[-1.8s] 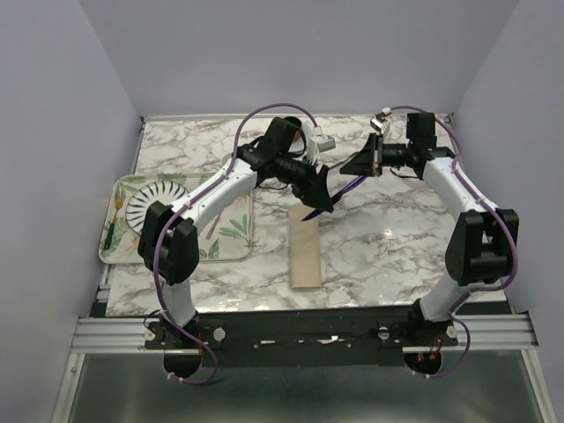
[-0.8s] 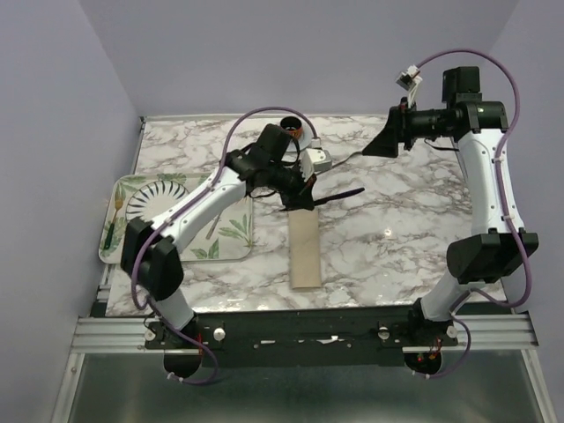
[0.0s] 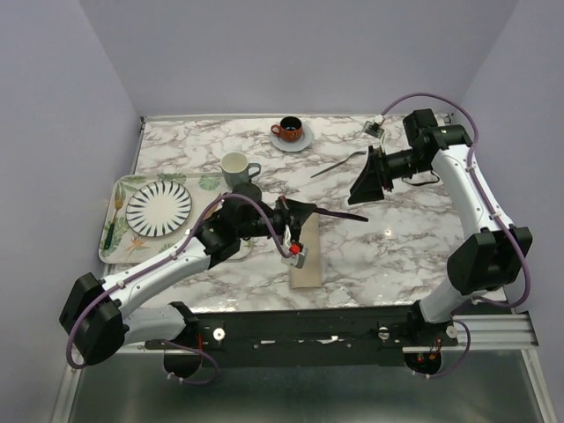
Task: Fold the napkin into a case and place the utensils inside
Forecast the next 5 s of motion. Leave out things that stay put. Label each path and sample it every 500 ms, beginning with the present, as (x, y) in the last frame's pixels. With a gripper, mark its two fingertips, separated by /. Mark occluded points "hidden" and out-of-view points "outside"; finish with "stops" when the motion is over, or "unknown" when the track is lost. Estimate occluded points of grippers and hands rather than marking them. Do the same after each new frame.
purple knife: (324, 211) (326, 215) (326, 194) (324, 150) (322, 152) (321, 155) (320, 157) (320, 159) (319, 160) (307, 172) (298, 191)
robot's left gripper: (316, 209)/(316, 209) (322, 216)/(322, 216) (296, 157)/(304, 188) (286, 146)/(306, 154) (310, 157)/(319, 156) (317, 164)/(326, 162) (321, 165)/(327, 163) (319, 163)/(324, 161) (322, 162)/(325, 160) (311, 172)/(312, 171) (298, 204)/(300, 203)
robot's right gripper: (348, 201)/(349, 192) (336, 233)/(335, 227) (328, 209)/(328, 209) (321, 163)/(321, 163) (321, 169)/(321, 169) (318, 169)/(318, 169) (320, 172)/(320, 172) (319, 174)/(319, 174) (318, 175)/(318, 175) (310, 181)/(325, 173) (325, 204)/(338, 201)

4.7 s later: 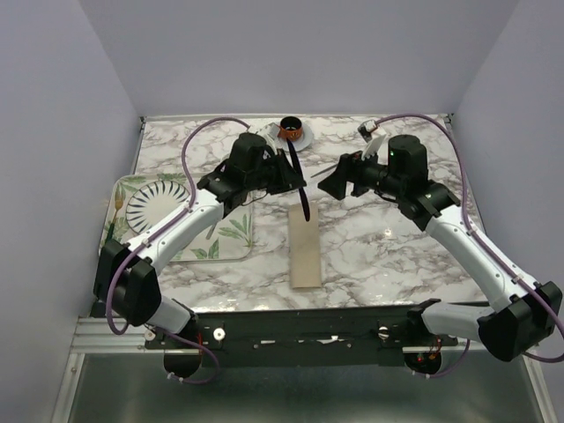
purple knife: (299, 180) (297, 199) (297, 208) (299, 211) (298, 217) (296, 227) (295, 236) (297, 240) stops
robot's left gripper: (303, 183)/(305, 183) (297, 209)/(299, 209) (299, 213)/(301, 213) (300, 216)/(302, 215) (300, 219)/(302, 219) (299, 230)/(301, 230) (296, 237)/(298, 237) (298, 242)/(300, 241) (298, 243)/(300, 243) (295, 244)/(302, 243) (294, 227)/(305, 225)
robot's right gripper: (319, 184)/(337, 176) (322, 217)/(335, 215) (316, 227)/(328, 229) (311, 226)/(322, 229) (311, 225)/(316, 227) stops

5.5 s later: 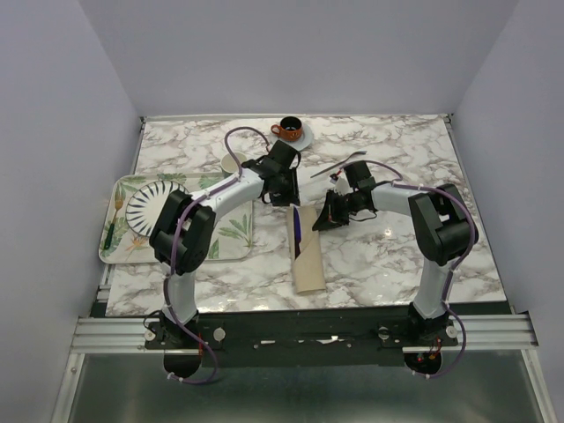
robot's left gripper: (290, 206)/(299, 204) (292, 203)/(296, 202) (292, 203)/(292, 203) (291, 206)/(291, 206) (288, 206)/(292, 206) (289, 203)/(293, 202) (290, 203)/(294, 202) (294, 205)/(294, 205) (295, 203)/(295, 203) (293, 211)/(296, 210) (285, 182)/(299, 181)

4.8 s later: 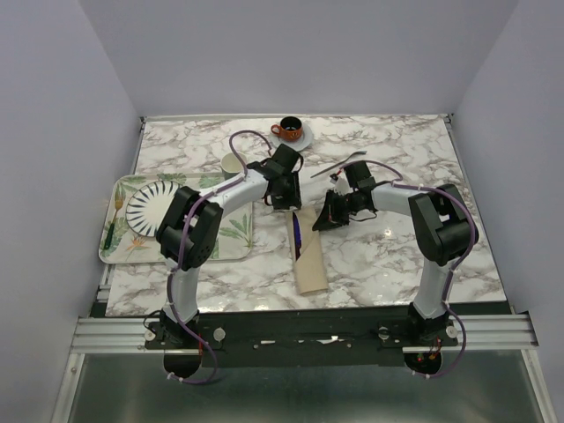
dark metal fork: (338, 164) (338, 164) (338, 164) (345, 172) (352, 181) (358, 195) (364, 209) (366, 215) (366, 214) (360, 210) (345, 198)
robot's left gripper: (289, 208)/(299, 206) (296, 155)/(313, 160) (310, 163)/(320, 169) (315, 176)/(317, 177) (332, 202)/(332, 202) (348, 231)/(348, 231) (352, 236)/(352, 236) (353, 238)/(353, 238) (353, 238)/(353, 238) (348, 234)/(353, 234) (301, 185)/(319, 184)
robot's right gripper: (315, 228)/(315, 228) (316, 217)/(328, 221) (350, 192)/(366, 195) (372, 186)/(390, 191) (380, 187)/(396, 193) (389, 203)/(400, 207) (380, 206)/(387, 211) (373, 203)/(379, 208) (369, 203)/(373, 207) (370, 202)/(370, 202) (353, 183)/(353, 183)

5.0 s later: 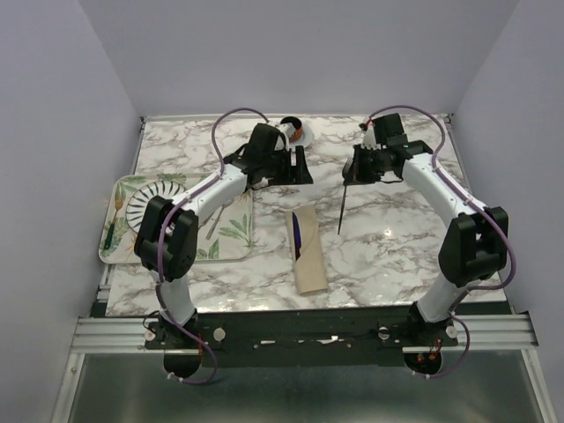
dark metal fork: (344, 197) (312, 201) (307, 201) (307, 207) (308, 218) (308, 226) (309, 235) (310, 241) stops
robot's left gripper: (294, 182)/(313, 182) (260, 199)/(285, 198) (250, 198)/(275, 196) (246, 200)/(271, 197) (246, 206)/(270, 202) (246, 206)/(270, 203) (246, 207)/(270, 203) (246, 207)/(270, 203) (246, 207)/(270, 203) (248, 207)/(271, 204) (269, 222)/(280, 222)
robot's right gripper: (347, 183)/(347, 183) (310, 192)/(310, 192) (306, 189)/(306, 189) (307, 199)/(307, 199) (306, 206)/(306, 206) (307, 214)/(307, 214) (306, 223)/(306, 223) (307, 230)/(307, 230) (306, 233)/(306, 233) (303, 236)/(310, 235) (302, 223)/(312, 222)

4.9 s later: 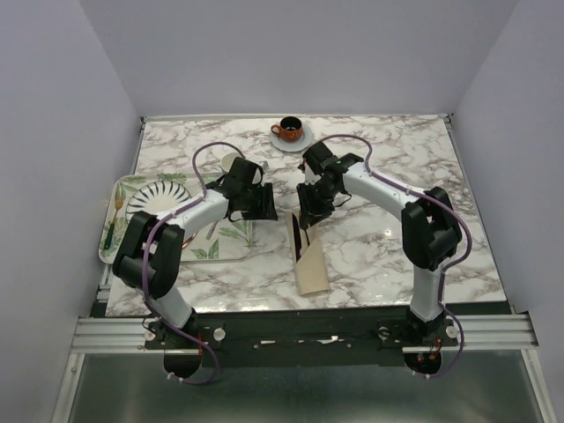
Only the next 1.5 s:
robot's left gripper: (265, 218)/(277, 218) (283, 221)/(293, 222) (293, 201)/(306, 204) (265, 135)/(290, 144)
robot's right gripper: (302, 226)/(310, 225) (315, 205)/(340, 204) (331, 198)/(354, 198) (372, 156)/(397, 149)

